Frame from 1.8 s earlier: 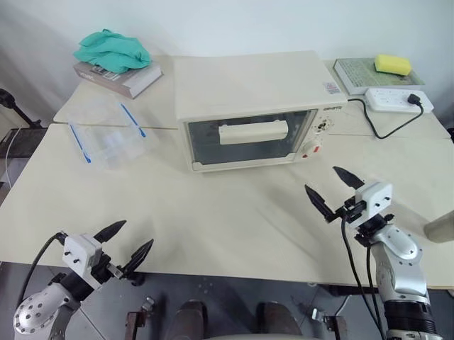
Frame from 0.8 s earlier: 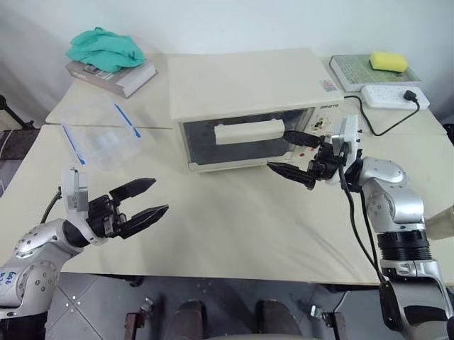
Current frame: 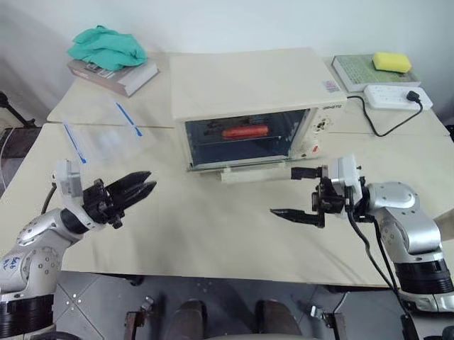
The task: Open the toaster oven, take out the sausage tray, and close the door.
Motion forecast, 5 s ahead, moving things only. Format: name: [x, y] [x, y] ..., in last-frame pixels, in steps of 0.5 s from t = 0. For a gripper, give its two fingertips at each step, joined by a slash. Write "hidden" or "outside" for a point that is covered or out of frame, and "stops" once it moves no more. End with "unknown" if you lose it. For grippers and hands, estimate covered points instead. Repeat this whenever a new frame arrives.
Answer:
glass oven door with white handle: [250, 167] [252, 173] [253, 182] [248, 192] [245, 195] [241, 195] stops
metal baking tray: [239, 125] [243, 126] [245, 126] [242, 126] [238, 125] [233, 126] [232, 125] [231, 125] [228, 128] [227, 140] [231, 155]
red sausage: [245, 131] [249, 132] [251, 132] [247, 132] [243, 132] [239, 132] [237, 130] [236, 130] [233, 135] [236, 150] [243, 167]
left gripper: [151, 172]/[157, 182] [190, 168]/[192, 174] [220, 170]/[220, 173] [217, 187]/[218, 193] [193, 186]/[202, 201] [164, 185]/[181, 208] [165, 187]/[183, 210] [166, 184]/[183, 207] [168, 180]/[185, 202] [168, 176]/[187, 196] [168, 175]/[185, 193]
right gripper: [279, 172]/[270, 210] [281, 180]/[273, 217] [297, 186]/[286, 222] [313, 170]/[295, 204] [262, 136]/[249, 172] [238, 134]/[234, 157] [235, 136]/[233, 147] [232, 135]/[231, 141] [229, 140]/[229, 144] [231, 156]/[232, 160] [238, 175]/[239, 179]

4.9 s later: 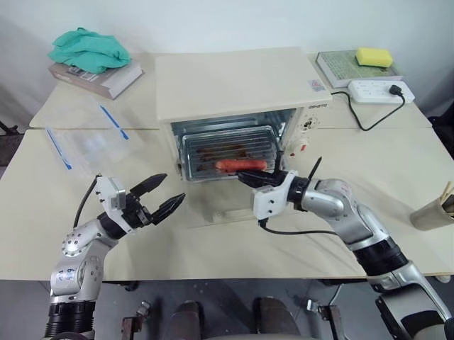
glass oven door with white handle: [237, 196] [240, 195] [243, 195] [241, 195] [242, 194] [243, 194] [244, 194] [245, 193] [247, 192] [249, 186] [250, 152]
metal baking tray: [230, 153] [237, 164] [243, 175] [240, 188] [239, 192] [216, 196] [187, 201] [154, 210] [120, 222] [104, 219] [126, 220]
red sausage: [241, 165] [248, 177] [255, 188] [253, 199] [254, 202] [233, 204] [207, 207] [176, 211] [143, 217] [127, 212] [148, 218]
left gripper: [167, 174]/[185, 193] [173, 178]/[186, 190] [178, 183]/[186, 187] [209, 188]/[209, 193] [215, 193]/[214, 198] [193, 199]/[192, 203] [164, 206]/[164, 210] [133, 218]/[134, 222] [101, 233]/[103, 238] [84, 232]/[87, 236] [105, 231]/[107, 235]
right gripper: [237, 172]/[238, 176] [244, 185]/[245, 189] [250, 197]/[252, 201] [249, 207]/[252, 212] [251, 211]/[254, 216] [271, 204]/[271, 212] [295, 196]/[293, 207] [307, 196]/[305, 205] [299, 206]/[299, 207] [290, 198]/[290, 200] [295, 166]/[295, 169]

